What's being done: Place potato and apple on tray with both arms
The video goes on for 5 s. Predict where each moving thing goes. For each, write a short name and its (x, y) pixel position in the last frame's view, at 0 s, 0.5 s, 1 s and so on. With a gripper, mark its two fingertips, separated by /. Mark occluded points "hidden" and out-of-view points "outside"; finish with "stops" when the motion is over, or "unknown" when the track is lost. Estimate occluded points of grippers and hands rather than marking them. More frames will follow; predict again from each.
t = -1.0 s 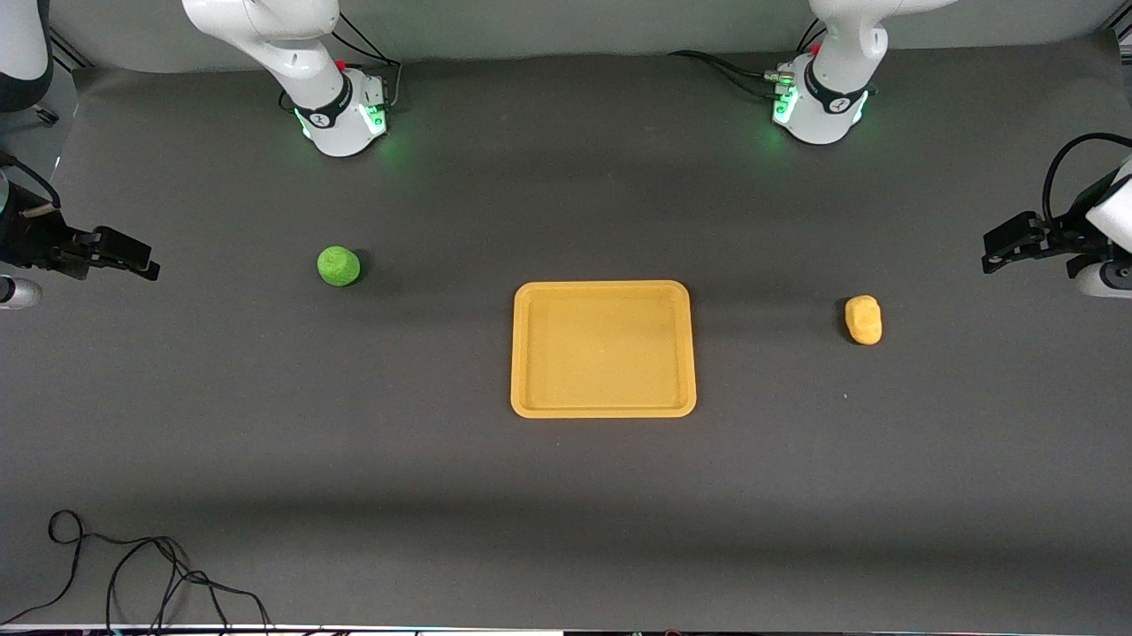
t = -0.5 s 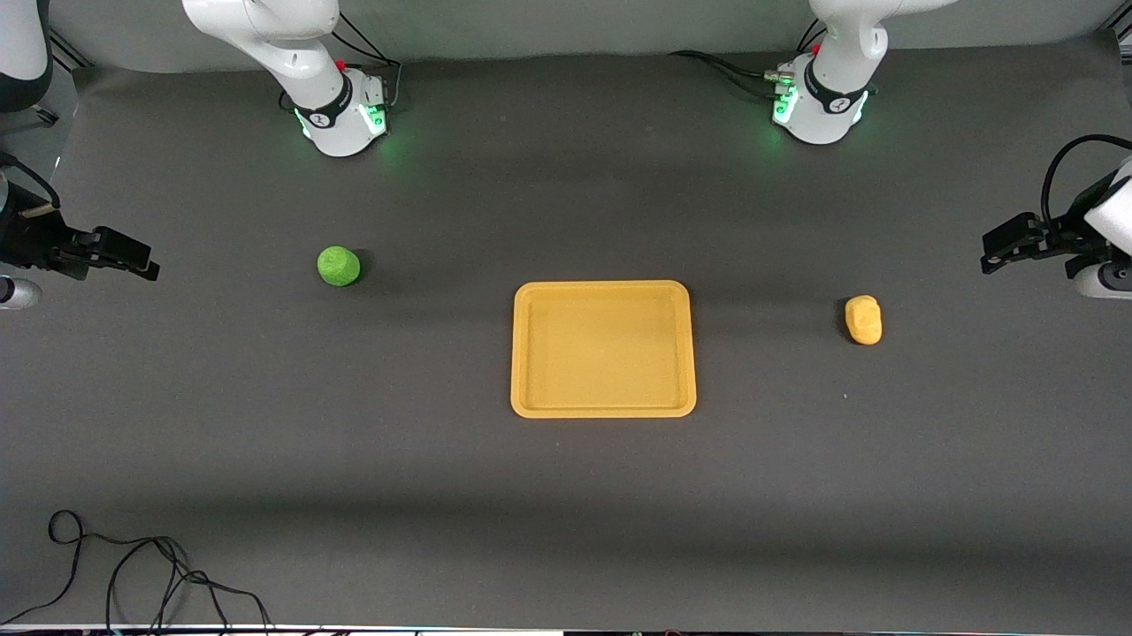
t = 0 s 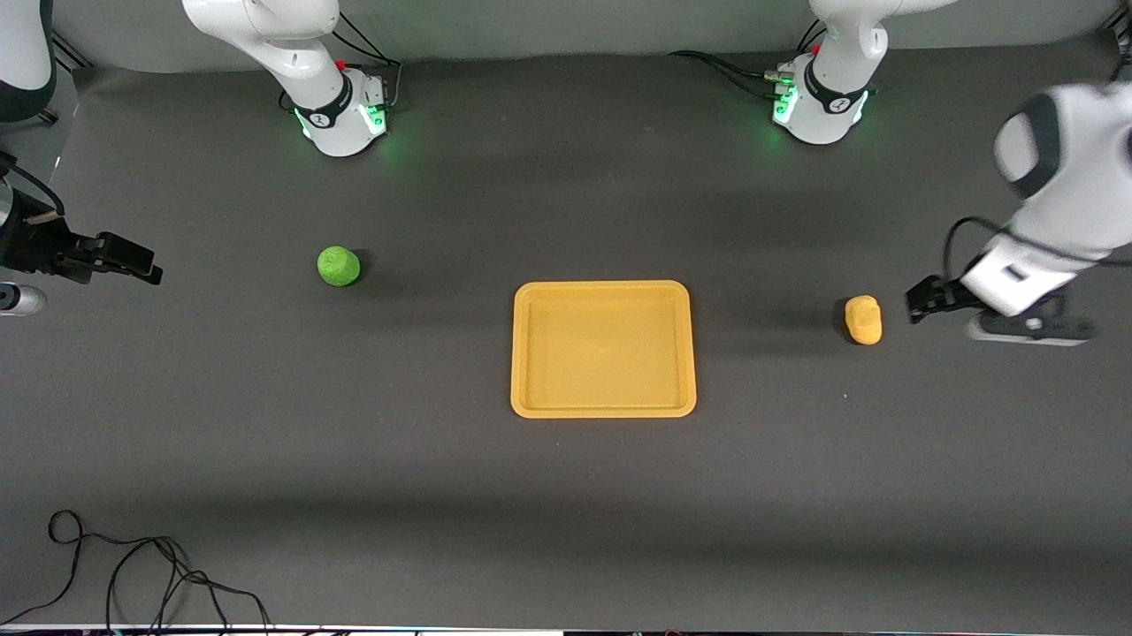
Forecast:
green apple: (338, 265) (338, 265) (338, 265) (338, 265) (338, 265) (336, 265) (324, 268) (312, 271) (301, 275) (309, 289) (466, 302)
yellow potato: (863, 320) (863, 320) (856, 320) (798, 324) (663, 333) (662, 346) stops
robot's left gripper: (911, 320)/(973, 324) (833, 321)/(878, 323) (845, 320)/(870, 321) (776, 330)/(802, 330) (640, 337)/(663, 339) (648, 346)/(682, 348) (644, 344)/(690, 347) (711, 336)/(770, 337) (906, 293)/(977, 301) (924, 276)/(996, 287) (973, 267)/(1049, 278)
robot's right gripper: (93, 278)/(158, 278) (133, 269)/(197, 266) (191, 182)/(250, 176) (215, 182)/(270, 176) (267, 239)/(315, 234) (304, 278)/(348, 274) (320, 278)/(361, 275) (324, 269)/(358, 266) (277, 274)/(312, 273) (237, 281)/(284, 276) (465, 292)/(510, 297)

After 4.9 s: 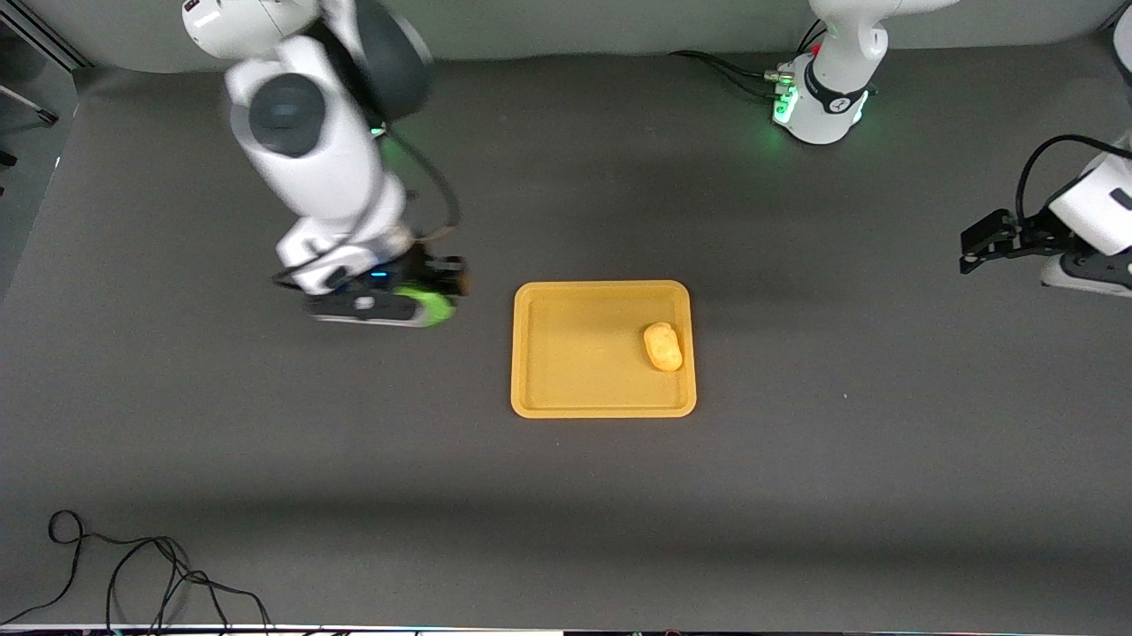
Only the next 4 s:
green apple: (426, 302) (595, 302) (601, 333) (595, 352) stops
robot's right gripper: (403, 297)/(450, 300) (582, 292)/(622, 300) (585, 345)/(620, 353) (575, 351)/(614, 359) (548, 323)/(600, 338) (439, 267)/(503, 283) (242, 289)/(307, 297) (113, 279)/(175, 283) (99, 281)/(162, 286)

